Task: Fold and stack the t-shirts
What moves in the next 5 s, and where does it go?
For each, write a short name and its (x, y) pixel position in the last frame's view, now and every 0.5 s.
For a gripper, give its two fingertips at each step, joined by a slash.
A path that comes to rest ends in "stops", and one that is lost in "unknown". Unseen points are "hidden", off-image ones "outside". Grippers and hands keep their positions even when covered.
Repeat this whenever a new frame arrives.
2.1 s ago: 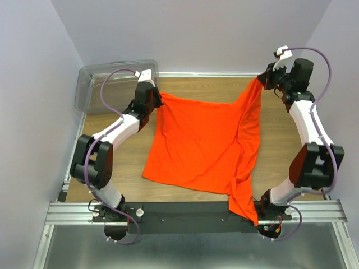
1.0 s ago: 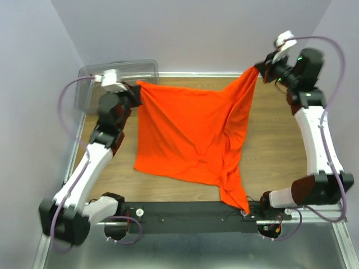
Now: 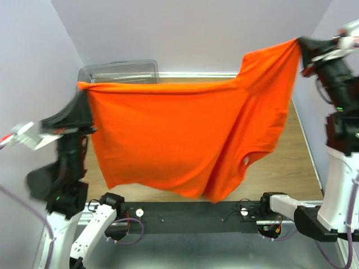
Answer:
orange t-shirt: (191, 129) (186, 144) (185, 139) (183, 130) (196, 160) (191, 183) (191, 166) (195, 155) stops
robot's left gripper: (85, 87)/(85, 87) (137, 116)/(137, 116) (115, 87)/(115, 87) (26, 120)/(26, 120) (79, 97)/(79, 97) (140, 121)/(140, 121) (141, 107)/(141, 107) (140, 105)/(140, 105) (140, 98)/(140, 98) stops
robot's right gripper: (299, 38)/(299, 38) (245, 99)/(245, 99) (266, 54)/(266, 54) outside (307, 51)/(307, 51) (245, 116)/(245, 116) (245, 102)/(245, 102) (245, 87)/(245, 87) (243, 86)/(243, 86) (244, 90)/(244, 90) (243, 100)/(243, 100)

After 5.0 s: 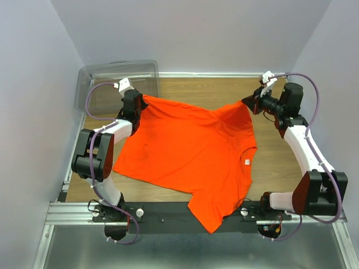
orange t-shirt: (195, 154) (193, 156) (192, 158) (191, 159) (191, 161) stops
robot's left gripper: (141, 98)/(141, 98) (139, 100)/(139, 100) (138, 101)/(138, 101) (138, 101)/(138, 101) (137, 101)/(137, 101) (138, 105)/(138, 105) (137, 106)/(137, 106) (136, 108)/(136, 108) stops
robot's right gripper: (243, 100)/(243, 100) (241, 112)/(241, 112) (240, 114)/(240, 114) (240, 121)/(240, 121) (239, 127)/(239, 127) (238, 130)/(238, 130) (239, 130)/(239, 130) (238, 132)/(238, 132) (238, 137)/(238, 137) (236, 143)/(236, 143) (233, 150)/(233, 150)

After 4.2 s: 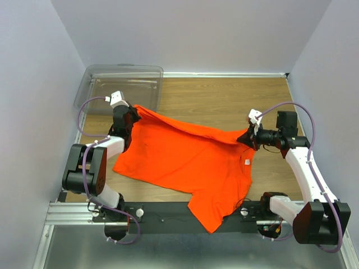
robot's left gripper: (135, 108)/(135, 108) (134, 109)/(134, 109) (134, 109)/(134, 109) (134, 109)/(134, 109) (125, 120)/(133, 115) (121, 118)/(129, 113) (119, 122)/(128, 116) (119, 123)/(128, 117) (119, 119)/(130, 115) (123, 122)/(133, 118) (123, 122)/(134, 119)
robot's right gripper: (237, 139)/(237, 139) (235, 147)/(235, 147) (231, 152)/(231, 152) (230, 153)/(230, 153) (231, 153)/(231, 153) (232, 152)/(232, 152) (230, 157)/(230, 157) (234, 161)/(235, 155) (255, 136)/(262, 135) (254, 138)/(259, 139) (252, 142)/(253, 142)

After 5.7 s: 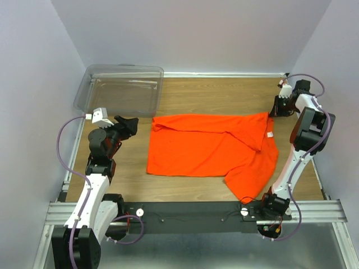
orange t-shirt: (217, 150) (230, 141) stops
robot's left gripper: (126, 121)/(137, 118) (143, 119)/(152, 117) (150, 123)/(159, 121) (149, 127)/(157, 125) (142, 132)/(147, 130) (144, 135)/(149, 133) (144, 136)/(150, 134) (145, 136)/(150, 134) (147, 137)/(152, 135) (152, 140)/(155, 139) (159, 132)/(160, 131)
robot's right gripper: (269, 116)/(269, 116) (268, 102)/(274, 102) (260, 98)/(270, 96) (212, 126)/(215, 117) (175, 120)/(176, 111) (170, 123)/(171, 115) (166, 126)/(167, 119) (165, 121)/(165, 118) (165, 122)/(165, 118) (164, 119)/(164, 119) (167, 107)/(167, 107)

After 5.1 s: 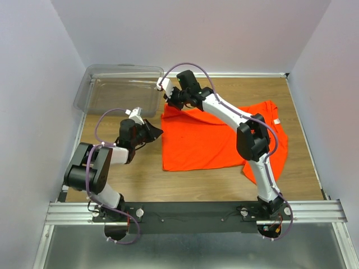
robot's left gripper: (162, 130)/(162, 130) (169, 125)/(169, 125) (170, 122)/(170, 122) (173, 120)/(173, 120) (172, 113)/(173, 113) (173, 112)/(173, 112) (171, 111)/(171, 111) (170, 107)/(170, 107) (170, 106)/(171, 106) (167, 110)/(168, 109) (152, 112)/(155, 111)
robot's right gripper: (168, 106)/(168, 106) (168, 106)/(168, 106) (168, 103)/(168, 103) (168, 100)/(168, 100) (168, 101)/(168, 101) (168, 101)/(168, 101) (169, 98)/(169, 98) (169, 100)/(169, 100) (169, 103)/(169, 103) stops

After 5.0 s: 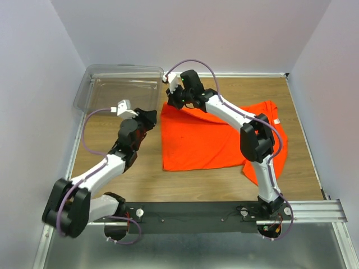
robot's left gripper: (152, 112)/(155, 111) (134, 124)/(138, 122) (131, 131)/(135, 129) (131, 134)/(136, 132) (132, 136)/(136, 134) (133, 137)/(139, 134) (149, 140)/(157, 138) (153, 143)/(160, 141) (154, 146)/(161, 144) (154, 143)/(161, 142) (164, 114)/(169, 113)
robot's right gripper: (167, 104)/(167, 104) (166, 102)/(166, 102) (165, 107)/(165, 107) (166, 116)/(166, 116) (164, 120)/(164, 120) (168, 124)/(169, 121) (247, 101)/(253, 100) (267, 107)/(273, 108) (267, 102)/(272, 103) (268, 104)/(268, 104) (272, 107)/(272, 107)

